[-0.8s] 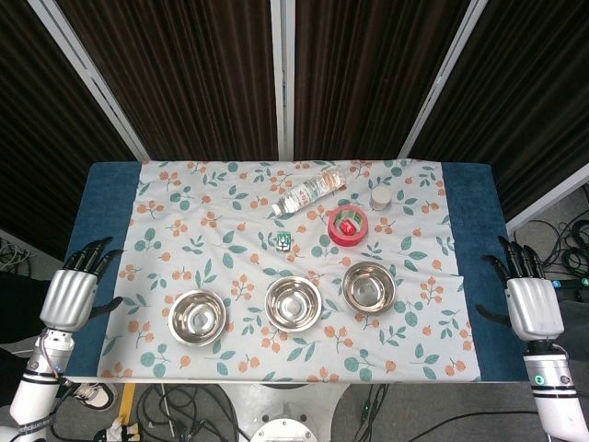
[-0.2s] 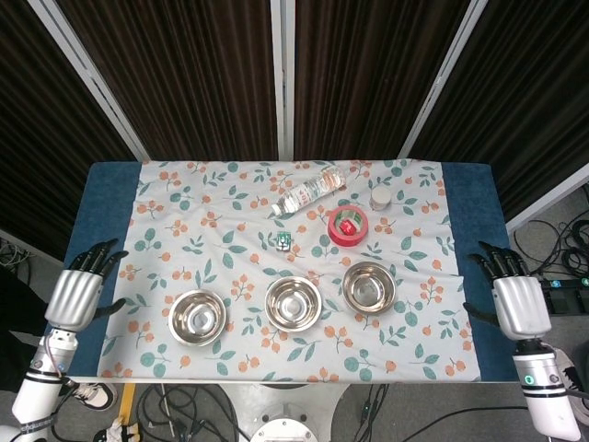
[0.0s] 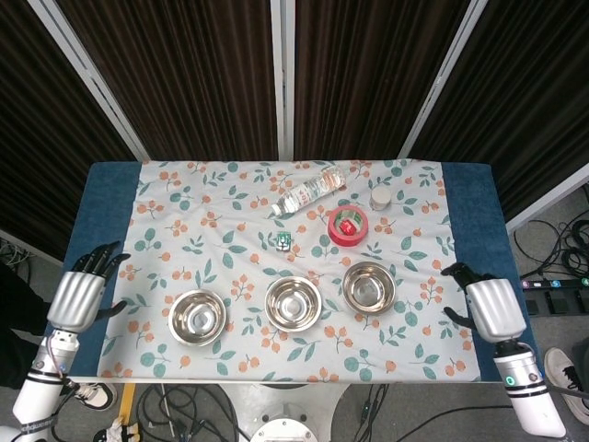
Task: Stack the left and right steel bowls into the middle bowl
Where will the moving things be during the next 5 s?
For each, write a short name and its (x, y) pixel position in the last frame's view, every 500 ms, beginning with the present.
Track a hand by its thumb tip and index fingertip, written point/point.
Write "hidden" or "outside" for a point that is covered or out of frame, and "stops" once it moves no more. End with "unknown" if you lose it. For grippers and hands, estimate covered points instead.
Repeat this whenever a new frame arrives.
steel bowl: (369, 287) (369, 287) (369, 287) (368, 286) (372, 284) (366, 279) (338, 274) (310, 292) (292, 304) stops
left robot hand: (126, 302)/(130, 255) (124, 306)/(128, 259) (124, 305)/(128, 258) (124, 305)/(127, 258) (123, 305)/(127, 259) (122, 304)/(125, 257) (119, 301)/(119, 254) (111, 300)/(110, 252) (109, 300)/(106, 252) (127, 315)/(134, 269) (159, 346)/(180, 315)
right robot hand: (445, 308)/(441, 273) (403, 323)/(393, 291) (384, 317)/(373, 289) (376, 313)/(367, 290) (376, 310)/(367, 290) (370, 305)/(361, 288) (343, 298)/(333, 282) (319, 313)/(308, 296) (312, 319)/(299, 298) (352, 304)/(335, 271) (408, 284)/(396, 239)

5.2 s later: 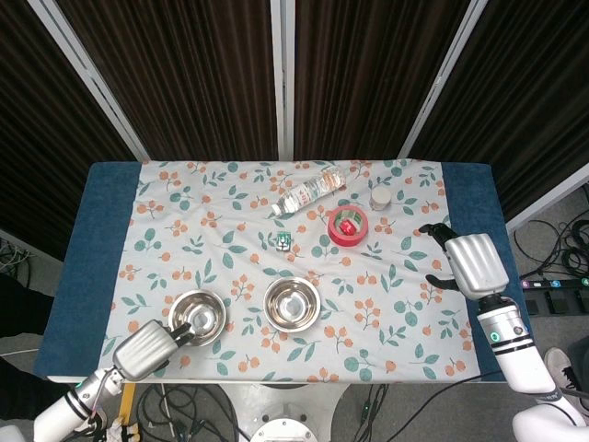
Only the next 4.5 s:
steel bowl: (197, 317) (197, 317) (197, 317) (197, 318) (198, 319) (235, 305) (284, 298) (295, 302) stops
left robot hand: (171, 357)/(194, 335) (184, 343)/(204, 325) (187, 343)/(204, 325) (188, 342)/(203, 326) (188, 343)/(204, 326) (225, 331)/(240, 311) (275, 324)/(291, 303) (287, 326)/(303, 308) (258, 315)/(275, 295) (160, 290)/(176, 246)
right robot hand: (426, 276)/(419, 230) (434, 279)/(428, 232) (442, 279)/(437, 228) (446, 281)/(443, 230) (447, 281)/(444, 230) (460, 274)/(461, 221) (484, 268)/(497, 228) (494, 269)/(509, 234) (494, 271)/(509, 236) (486, 283)/(498, 222)

